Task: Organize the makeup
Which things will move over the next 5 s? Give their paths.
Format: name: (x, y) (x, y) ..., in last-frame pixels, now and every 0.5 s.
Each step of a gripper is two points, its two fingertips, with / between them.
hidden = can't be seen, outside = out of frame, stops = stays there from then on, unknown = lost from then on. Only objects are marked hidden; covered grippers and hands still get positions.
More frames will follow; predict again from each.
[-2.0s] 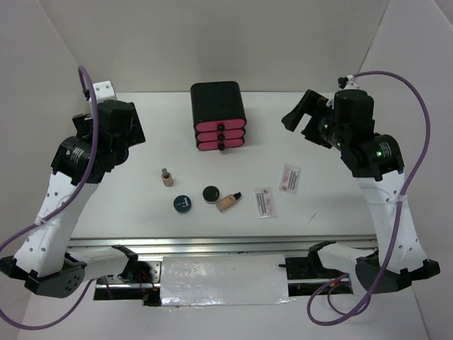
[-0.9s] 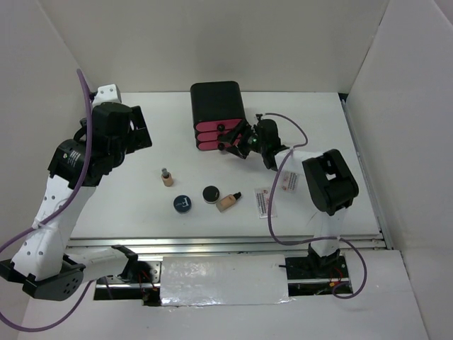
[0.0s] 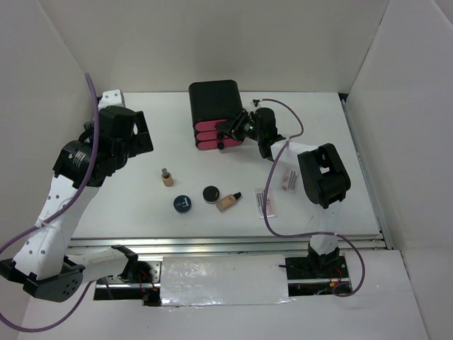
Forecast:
clear false eyelash pack: (265, 203) (265, 203) (265, 203) (265, 203) (265, 203) (265, 203) (249, 162) (221, 131) (214, 126) (222, 138) (223, 137)
robot's left gripper: (114, 145)/(145, 139) (121, 147)/(151, 142) (128, 150)/(157, 145) (133, 150)/(161, 146) (138, 155)/(166, 153) (140, 156)/(167, 154) (140, 157)/(167, 154) (139, 156)/(167, 153) (133, 157)/(162, 154) stops
robot's right gripper: (216, 127)/(219, 130) (220, 143)/(226, 150) (234, 151)/(247, 158) (258, 184)/(280, 191) (257, 199)/(280, 202) (258, 204)/(274, 205) (245, 164)/(261, 170) (214, 120)/(225, 134) (211, 113)/(221, 130) (215, 111)/(227, 132) (282, 148)/(297, 166)

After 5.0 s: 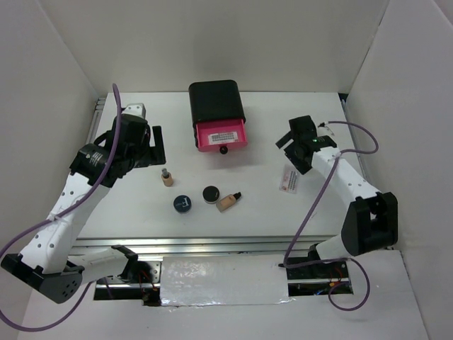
clear false eyelash pack: (223, 137) (223, 137) (223, 137) (223, 137) (223, 137) (222, 138) (222, 138) (222, 138) (222, 137) (220, 127) hidden
clear false eyelash pack: (290, 178) (290, 178) (290, 178) (265, 147) (226, 124) (214, 126) (219, 134) (221, 135) (221, 135) (218, 125) hidden
robot's right gripper: (282, 148)/(298, 166) (282, 172)/(302, 182) (280, 181)/(294, 187) (268, 148)/(281, 159) (217, 117)/(226, 132) (210, 116)/(216, 133) (210, 112)/(219, 135) (243, 157)/(243, 157) (237, 159)/(237, 159) (227, 142)/(227, 142) (223, 131)/(223, 131)

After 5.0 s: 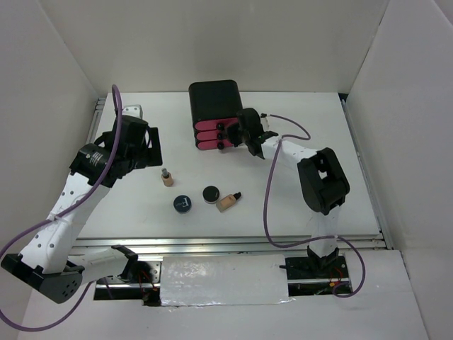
round jar with black lid: (211, 194) (211, 194) (211, 194) (211, 194) (211, 194) (211, 194) (211, 194) (211, 194) (211, 194) (211, 194) (202, 173)
robot's left gripper: (127, 158)/(156, 155) (126, 158)/(155, 155) (126, 159)/(155, 156) (123, 160)/(153, 158) (124, 161)/(153, 158) (129, 162)/(157, 160) (130, 163)/(158, 160) (133, 168)/(161, 163) stops
robot's right gripper: (223, 131)/(223, 131) (220, 131)/(224, 141) (216, 132)/(220, 141) (212, 129)/(216, 137) (214, 133)/(217, 137) (221, 146)/(223, 151) (220, 145)/(229, 157) (201, 168)/(224, 167) (204, 193)/(225, 187) (203, 196)/(222, 190) (201, 192)/(217, 187)

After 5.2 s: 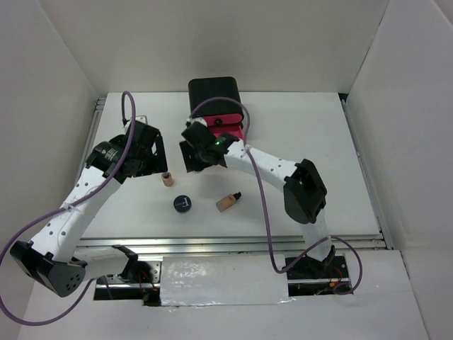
round jar with black lid: (197, 164) (212, 130) (213, 133) (213, 136) stops
round navy compact with white letter: (182, 204) (182, 204) (182, 204) (182, 204) (182, 204) (182, 204) (182, 204) (182, 204) (181, 203) (180, 201) (191, 181)
robot's left gripper: (133, 170)/(160, 166) (134, 169)/(162, 165) (135, 170)/(163, 166) (136, 173)/(163, 170) (135, 174)/(162, 171) (136, 175)/(163, 171) (136, 176)/(163, 172) (126, 175)/(152, 164) (122, 176)/(148, 164) (125, 173)/(152, 162) (124, 171)/(151, 160)
robot's right gripper: (190, 168)/(207, 163) (207, 128)/(224, 125) (207, 130)/(223, 128) (207, 136)/(224, 133) (206, 138)/(222, 135) (204, 138)/(224, 135) (191, 141)/(214, 137) (172, 213)/(193, 201) (167, 208)/(188, 197) (172, 205)/(192, 194) (174, 202)/(188, 194)

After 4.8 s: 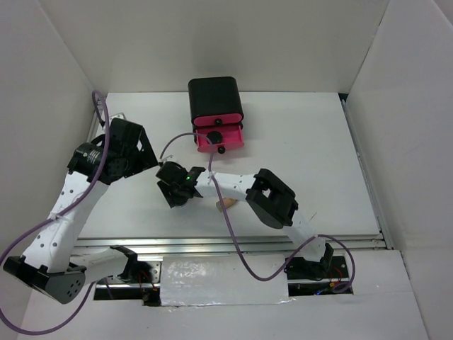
round jar with black lid: (214, 137) hidden (214, 137) (214, 137) (210, 140) (211, 143) (211, 144) (211, 143) (209, 137) (207, 127) hidden
round navy compact with white letter: (180, 198) (204, 159) hidden hidden hidden (231, 143) (231, 143) (231, 143) (229, 137) (226, 127) hidden
robot's right gripper: (172, 203)/(186, 194) (192, 167)/(208, 162) (213, 131)/(230, 129) (216, 127)/(233, 126) (223, 141)/(239, 141) (220, 137)/(242, 136) (252, 159)/(252, 159) (236, 164)/(236, 164) (227, 150)/(227, 150) (222, 135)/(222, 135) (224, 126)/(226, 130)

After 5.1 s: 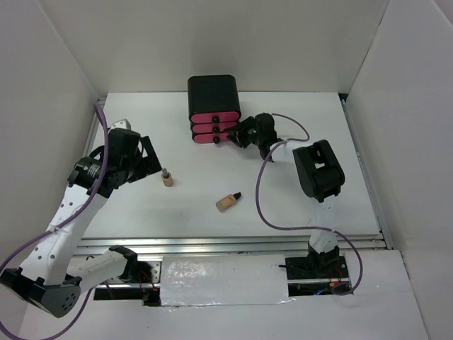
robot's left gripper: (132, 174)/(158, 165) (134, 175)/(159, 166) (135, 175)/(160, 166) (134, 175)/(160, 166) (134, 175)/(160, 167) (135, 176)/(161, 168) (137, 176)/(162, 169) (142, 177)/(167, 170) (154, 179)/(173, 175) (157, 174)/(171, 171) (163, 172)/(169, 170)
robot's right gripper: (225, 130)/(228, 136) (221, 135)/(224, 141) (218, 137)/(222, 145) (216, 136)/(219, 142) (216, 136)/(218, 141) (217, 144)/(219, 149) (219, 155)/(221, 160) (214, 152)/(221, 162) (218, 144)/(227, 152) (221, 150)/(231, 157) (216, 152)/(230, 159)

